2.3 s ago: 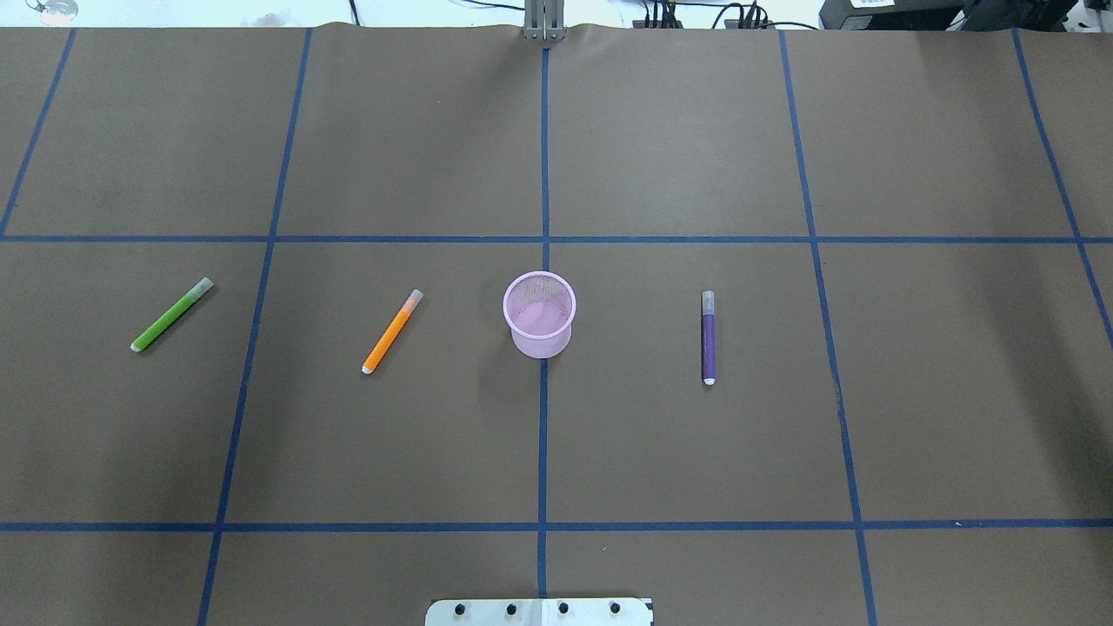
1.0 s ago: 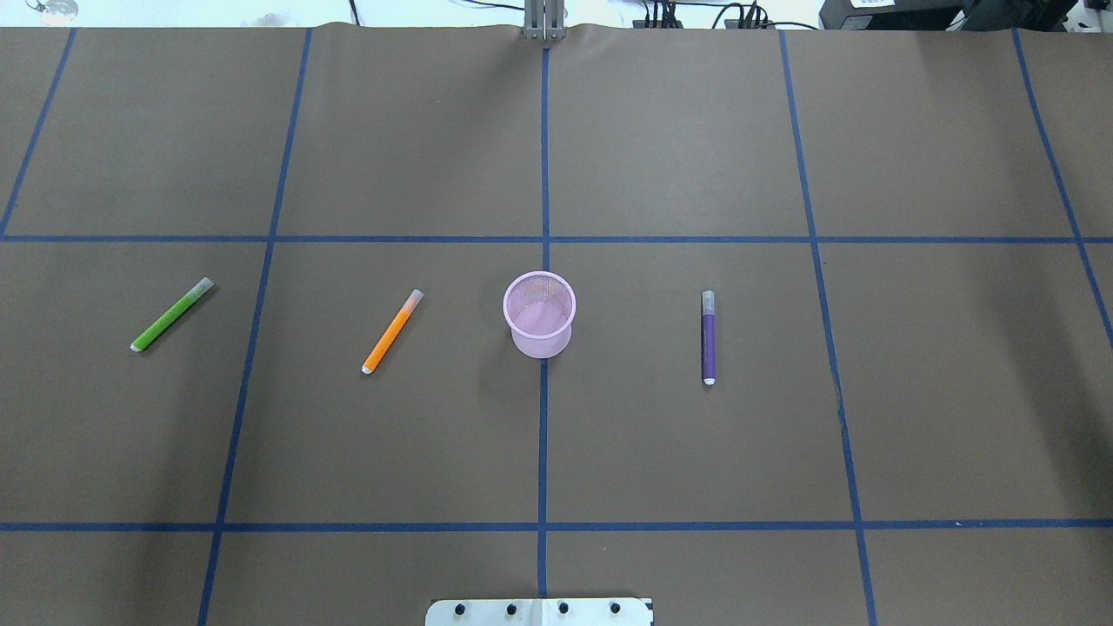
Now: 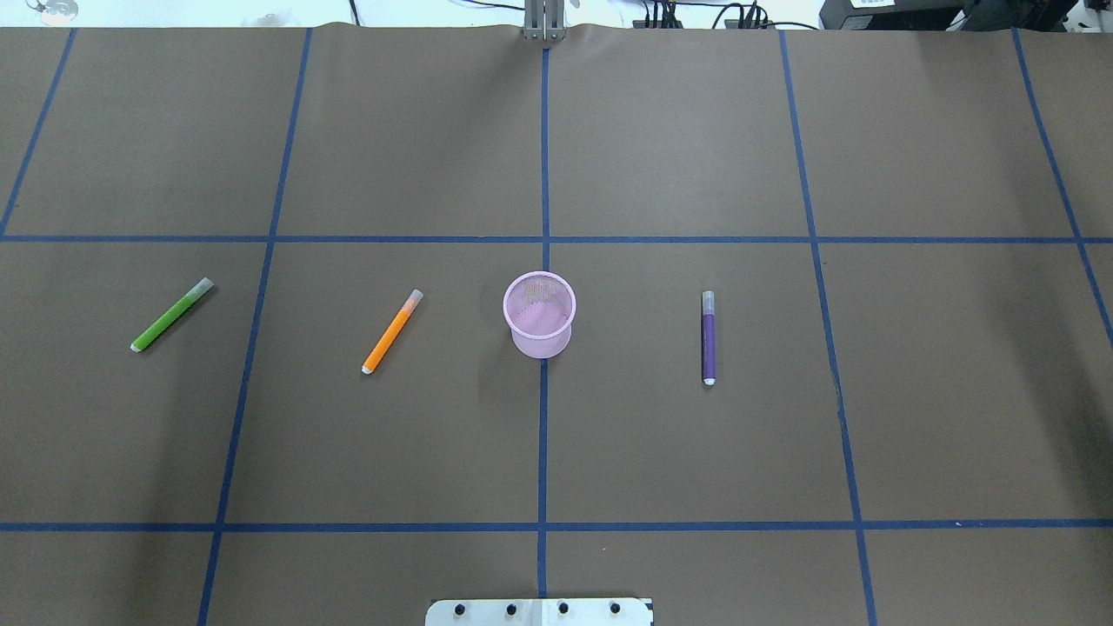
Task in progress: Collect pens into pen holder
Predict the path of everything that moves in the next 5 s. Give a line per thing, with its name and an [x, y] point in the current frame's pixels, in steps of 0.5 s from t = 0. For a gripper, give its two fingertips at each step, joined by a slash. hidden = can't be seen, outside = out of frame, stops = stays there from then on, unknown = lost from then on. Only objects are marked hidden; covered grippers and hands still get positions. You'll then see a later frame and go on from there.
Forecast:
yellow pen: hidden hidden hidden hidden hidden hidden hidden [1086, 230] [926, 201] [738, 183] [651, 204]
robot's right gripper: outside outside outside outside outside outside outside [1093, 241]/[1104, 240] [920, 208]/[930, 208] [729, 184]/[740, 186] [584, 212]/[597, 213]

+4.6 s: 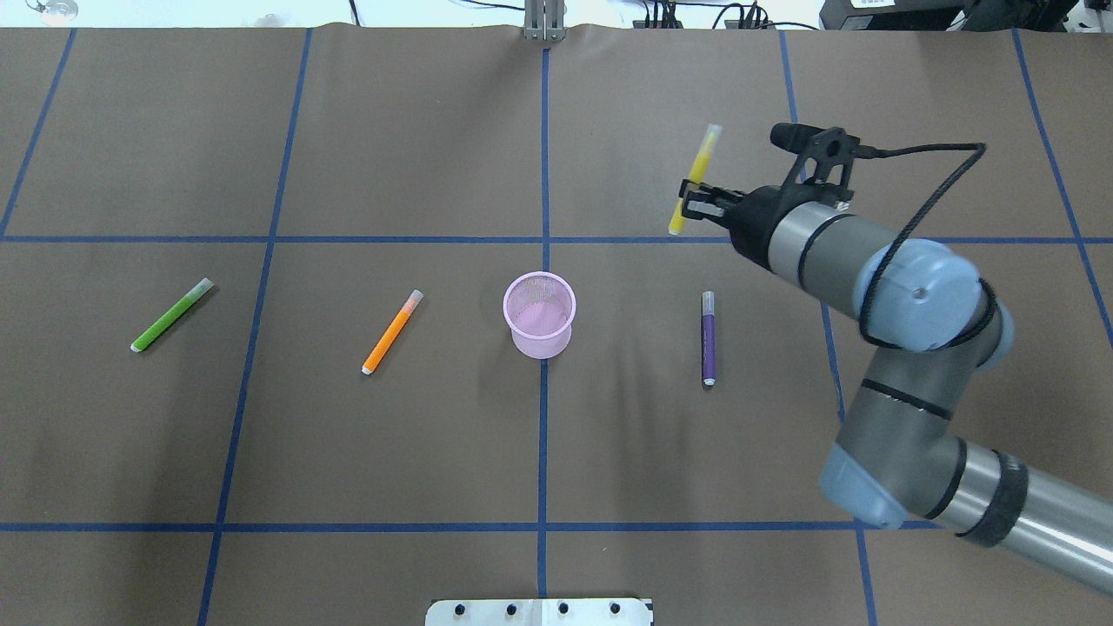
yellow pen: [694, 179] [638, 212] [582, 245] [534, 295] [534, 307] stops
green pen: [172, 315] [172, 315] [172, 315] [172, 315] [172, 315] [172, 315] [172, 315] [172, 315] [172, 315] [178, 310] [198, 295]
robot's left gripper: outside outside outside outside/[10, 266] [97, 262]/[145, 290] [137, 290]/[181, 326] [152, 289]/[195, 326] [160, 290]/[196, 324] [159, 292]/[193, 326] [168, 302]/[185, 319] [177, 302]/[184, 310]
robot's right gripper: [685, 188]/[695, 189] [571, 221]/[584, 222] [550, 263]/[563, 263] [538, 266]/[572, 266] [598, 244]/[665, 247] [807, 195]/[867, 205] [945, 228]/[1003, 227] [995, 246]/[1054, 239] [1009, 246]/[1068, 238] stops

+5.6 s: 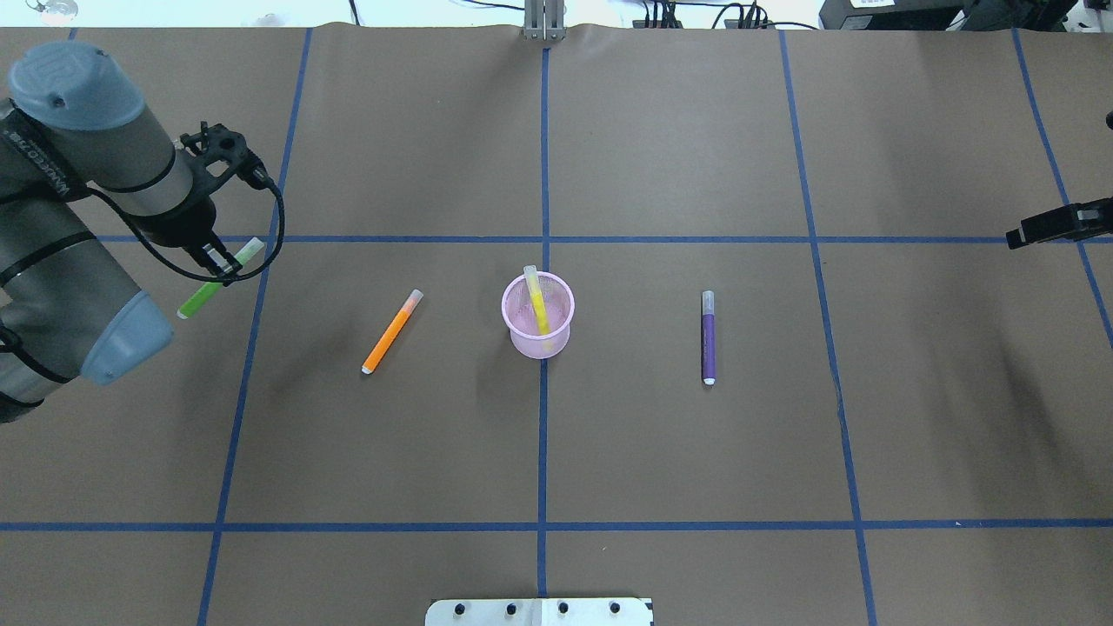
green pen: [221, 278] [360, 274] [508, 265] [565, 274] [553, 313] stops
robot's left gripper: [223, 273]/[231, 281] [371, 268]/[379, 277] [510, 258]/[520, 266] [562, 261]/[573, 270] [544, 242]/[572, 263] [409, 222]/[443, 245] [236, 234]/[274, 252] [150, 240]/[206, 258] [138, 245]/[195, 263] stops
robot's right gripper: [1011, 241]/[1071, 233] [1013, 240]/[1073, 232] [1011, 235]/[1071, 227] [1009, 232]/[1069, 224] [1003, 226]/[1063, 219] [869, 218]/[929, 226] [716, 252]/[779, 264] [670, 308]/[737, 313] [692, 317]/[752, 321] [695, 320]/[744, 323] [682, 324]/[727, 327]

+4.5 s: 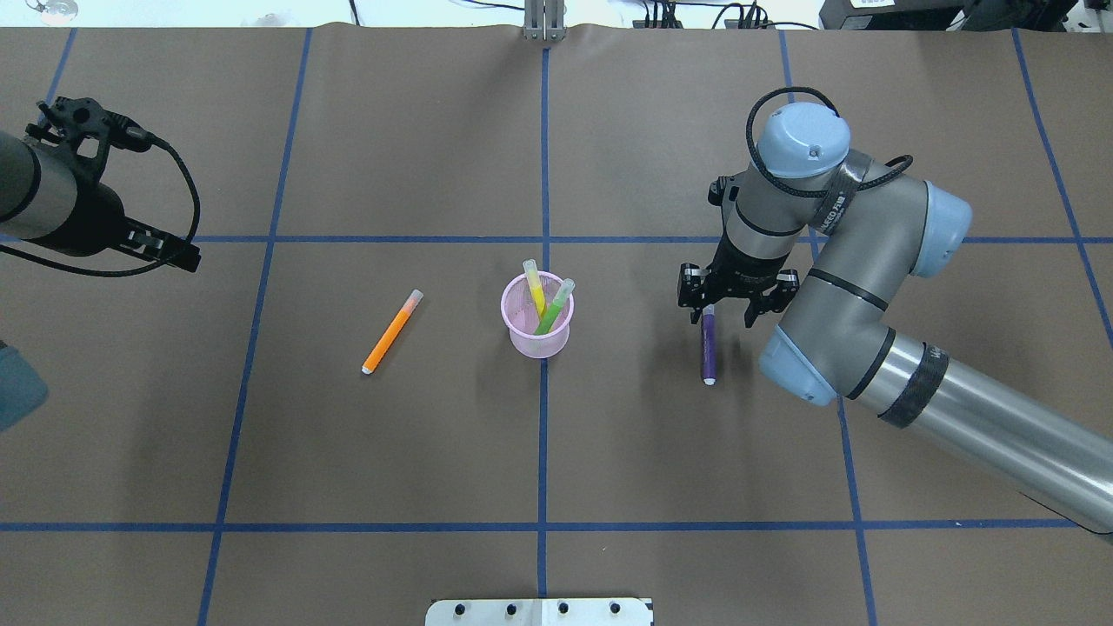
purple pen: [708, 337] [708, 337] [703, 334] [692, 301] [652, 262] [604, 247] hidden hidden [544, 327] stops
robot's left gripper: [136, 244]/[194, 263] [136, 244]/[195, 263] [136, 244]/[195, 263] [138, 244]/[196, 263] [141, 242]/[200, 262] [142, 244]/[200, 264] [141, 245]/[199, 264] [144, 245]/[202, 265] [190, 230]/[246, 248] [293, 246]/[341, 268] [347, 280]/[405, 311]
robot's right gripper: [695, 320]/[744, 323] [682, 324]/[728, 327] [697, 329]/[709, 330] [686, 298]/[698, 300] [651, 243]/[664, 247] [598, 233]/[611, 236] [558, 239]/[571, 242] [546, 252]/[566, 256] [578, 243]/[647, 256] [710, 223]/[782, 227] [881, 220]/[951, 215]

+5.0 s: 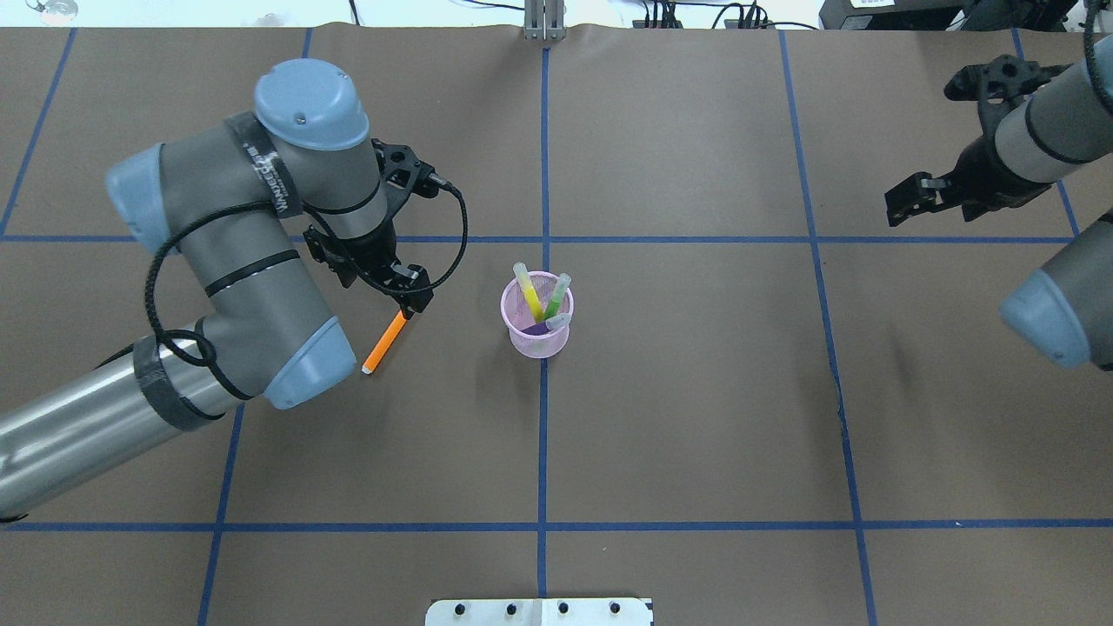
robot's left gripper: [351, 281]/[408, 311] [377, 286]/[421, 315] [385, 304]/[422, 329] [397, 316]/[407, 323] [396, 309]/[402, 314] [382, 295]/[411, 314] [382, 300]/[412, 320] [382, 304]/[411, 322] [383, 308]/[408, 325] [390, 315]/[400, 322] [390, 314]/[399, 320]
robot's right gripper: [888, 220]/[958, 215] [991, 215]/[1056, 208] [1006, 218]/[1069, 211] [1008, 216]/[1071, 209] stops

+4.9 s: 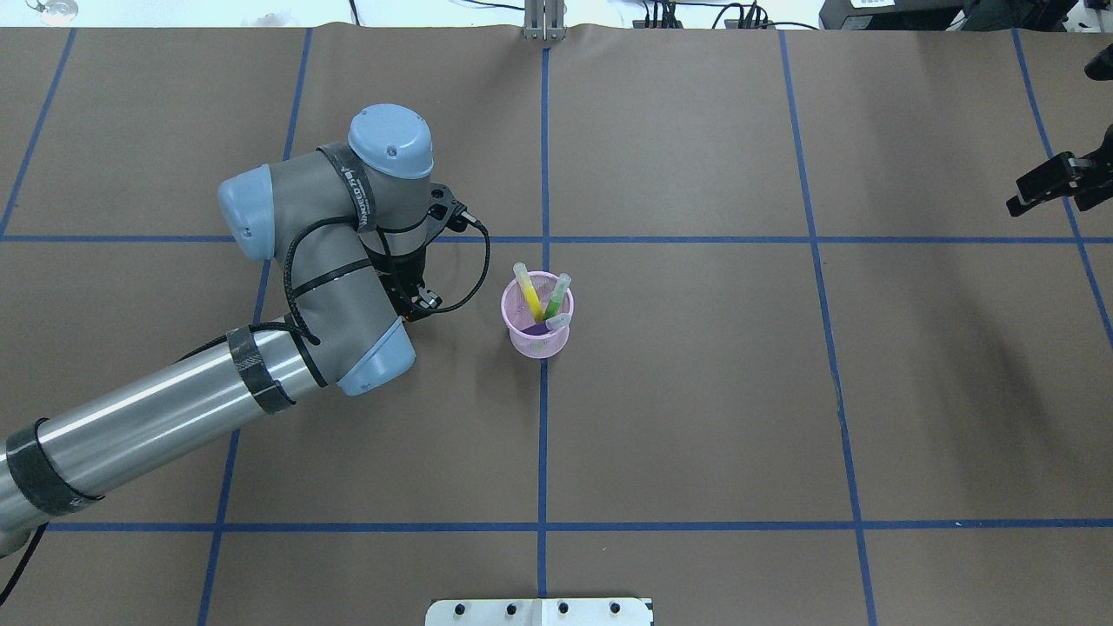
orange pen: hidden hidden hidden [520, 220] [542, 267] [545, 286] [541, 313] stops
robot's left gripper: [391, 316]/[399, 321] [394, 291]/[403, 296] [437, 242]/[448, 248] [518, 209]/[529, 217] [542, 256]/[552, 265] [545, 265]/[555, 273] [518, 248]/[568, 285] [368, 221]/[430, 251] [85, 203]/[150, 220] outside outside
robot's right gripper: [1013, 210]/[1076, 204] [1012, 207]/[1076, 202] [1012, 204]/[1075, 198] [1013, 198]/[1077, 191] [1017, 198]/[1080, 191] [1019, 198]/[1083, 191] [1019, 197]/[1083, 190] [1050, 186]/outside outside outside outside

